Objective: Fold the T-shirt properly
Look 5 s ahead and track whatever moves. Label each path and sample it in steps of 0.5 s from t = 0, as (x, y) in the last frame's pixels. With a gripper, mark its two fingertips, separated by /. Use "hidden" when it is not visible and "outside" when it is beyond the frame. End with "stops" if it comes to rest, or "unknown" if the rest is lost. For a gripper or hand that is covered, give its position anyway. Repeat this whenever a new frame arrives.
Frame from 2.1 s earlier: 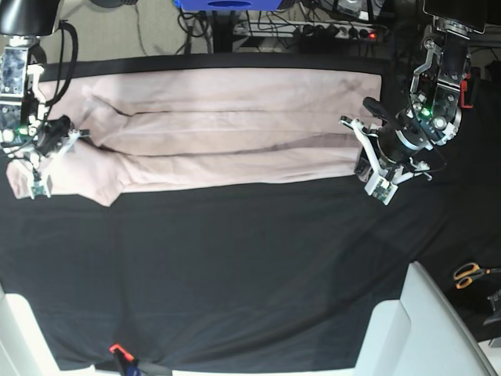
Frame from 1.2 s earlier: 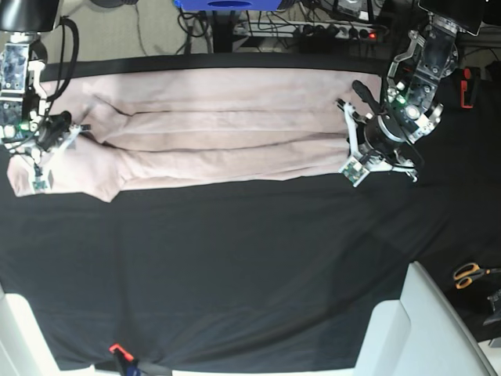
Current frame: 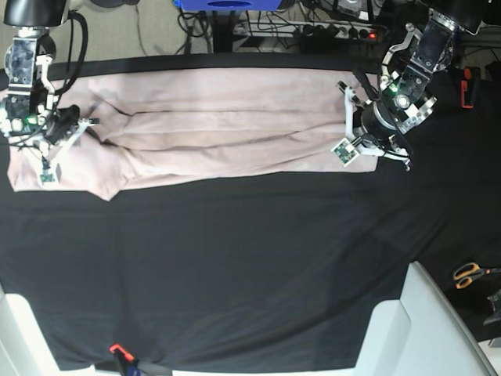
robot's left gripper: (354, 145)/(353, 144) (375, 153)/(360, 131) (401, 205)/(356, 173) (353, 136)/(352, 136) (350, 142)/(350, 142) (413, 178)/(389, 175) outside outside outside outside/(499, 101) (491, 102)/(491, 102)
robot's right gripper: (66, 142)/(65, 142) (67, 143)/(39, 142) (49, 198)/(21, 195) (42, 187)/(41, 187) (18, 188)/(17, 188) (4, 195)/(2, 195) (36, 200)/(35, 200) (33, 193)/(32, 193) (20, 193)/(19, 193) (104, 192)/(103, 193) (189, 186)/(188, 186)

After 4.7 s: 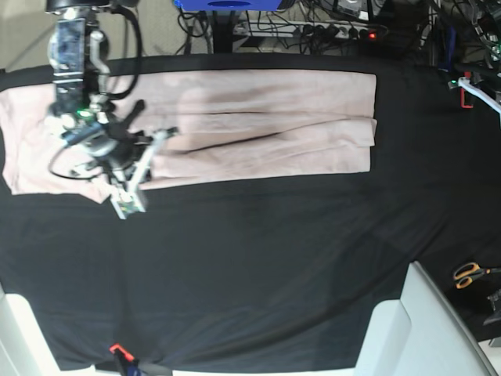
pale pink T-shirt: (182, 128) (182, 128) (182, 128) (182, 128) (182, 128) (182, 128) (182, 128) (182, 128) (182, 128) (180, 128) (148, 130)
robot's left gripper: (491, 104)/(490, 104) (492, 102)/(491, 102) (491, 100)/(491, 100) (478, 110)/(478, 110) (441, 110)/(415, 116) (420, 120)/(394, 125) (381, 147)/(351, 144) (377, 139)/(351, 140) (357, 131)/(339, 130) (340, 129)/(337, 129) (252, 119)/(249, 117)
robot's right gripper: (151, 182)/(149, 182) (204, 178)/(203, 179) (201, 164)/(200, 164) (190, 161)/(189, 162) (102, 148)/(100, 148) (104, 129)/(103, 129) (107, 124)/(106, 124) (107, 124)/(105, 124) (106, 125)/(105, 125) (100, 131)/(98, 131) (91, 133)/(90, 133)

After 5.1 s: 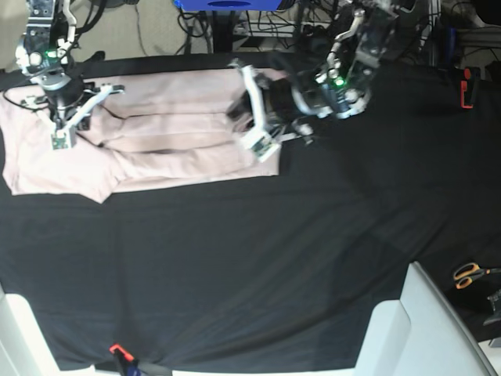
pale pink T-shirt: (140, 130) (133, 131) (126, 131) stops
robot's left gripper: (234, 119)/(231, 116) (192, 138)/(189, 135) (152, 144)/(149, 141) (151, 147)/(147, 143) (120, 168)/(97, 146) (230, 203)/(230, 202) (398, 133)/(398, 133) (413, 134)/(412, 134) (412, 127)/(412, 127) (413, 133)/(412, 133) (411, 134)/(411, 134)
robot's right gripper: (87, 132)/(86, 133) (79, 132)/(78, 132) (69, 131)/(68, 131) (69, 131)/(68, 131) (68, 131)/(67, 131) (94, 157)/(92, 157) (224, 160)/(222, 161) (214, 137)/(213, 137) (158, 135)/(157, 135) (117, 123)/(115, 123) (126, 143)/(125, 142)

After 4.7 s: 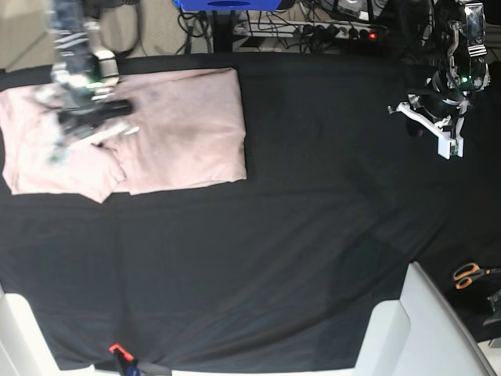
robot's right gripper: (78, 139)/(77, 139) (132, 140)/(117, 137) (126, 123)/(101, 115) (123, 116)/(107, 111) (123, 116)/(106, 111) (126, 109)/(117, 107) (117, 111)/(115, 111) (123, 100)/(122, 99) (120, 99)/(105, 92) (136, 169)/(117, 169) (128, 191)/(107, 188)

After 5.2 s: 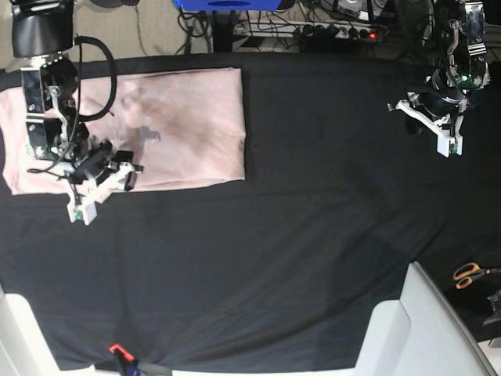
robot's left gripper: (412, 131)/(411, 131) (411, 125)/(411, 125) (412, 125)/(411, 125) (412, 125)/(412, 125) (412, 125)/(412, 125) (412, 125)/(411, 125) (413, 125)/(412, 125) (412, 124)/(411, 124) (412, 123)/(411, 123) (411, 119)/(411, 119) (411, 119)/(411, 119)
robot's right gripper: (130, 191)/(110, 188) (136, 188)/(116, 185) (136, 184)/(116, 180) (125, 183)/(125, 183) (113, 189)/(113, 189) (122, 177)/(121, 177) (4, 205)/outside outside (13, 159)/outside (15, 149)/(3, 134) (24, 143)/(7, 132)

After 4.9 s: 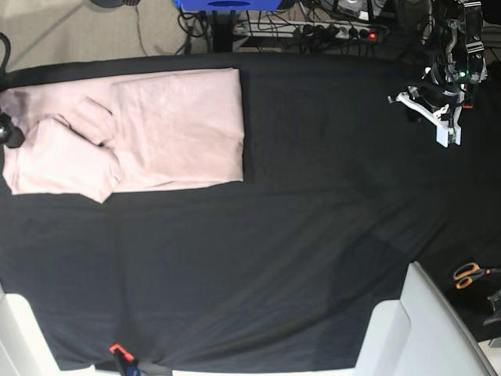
pale pink T-shirt: (122, 132) (122, 132) (122, 132) (122, 132) (122, 132) (122, 132) (123, 132) (134, 132) (162, 130) (181, 131) (185, 132)
robot's left gripper: (411, 119)/(411, 119) (411, 119)/(411, 119) (410, 118)/(409, 119) (339, 129)/(335, 129) (291, 129)/(257, 117) (246, 136)/(219, 128) (226, 136)/(215, 131) (243, 132)/(241, 131) (285, 134)/(283, 133) (293, 136)/(291, 135) (330, 151)/(294, 140)
robot's right gripper: (21, 142)/(6, 129) (26, 145)/(9, 135) (27, 145)/(10, 134) outside outside outside outside (5, 151)/outside (23, 159)/(3, 148) (25, 157)/(5, 147) (42, 148)/(19, 135)

